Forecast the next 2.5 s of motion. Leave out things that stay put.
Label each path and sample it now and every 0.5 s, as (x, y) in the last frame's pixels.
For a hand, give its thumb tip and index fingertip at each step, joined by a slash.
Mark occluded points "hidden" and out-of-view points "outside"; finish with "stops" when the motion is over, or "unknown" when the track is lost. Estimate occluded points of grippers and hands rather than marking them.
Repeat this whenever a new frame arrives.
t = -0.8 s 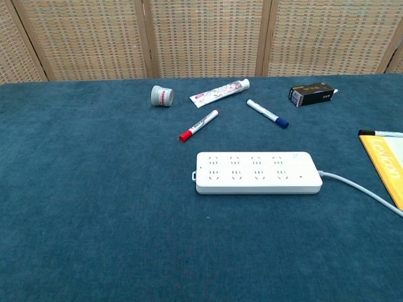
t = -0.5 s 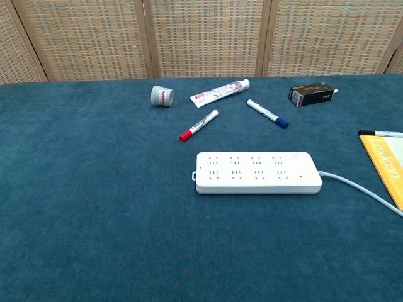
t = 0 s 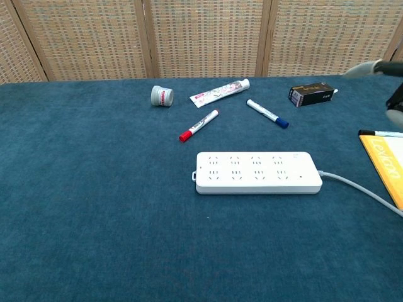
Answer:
five-fingered robot hand: (387, 113)/(344, 75) (334, 139)/(305, 142) (325, 159)/(300, 162) (320, 162)/(296, 166) (320, 163)/(297, 167) (317, 140)/(293, 144)

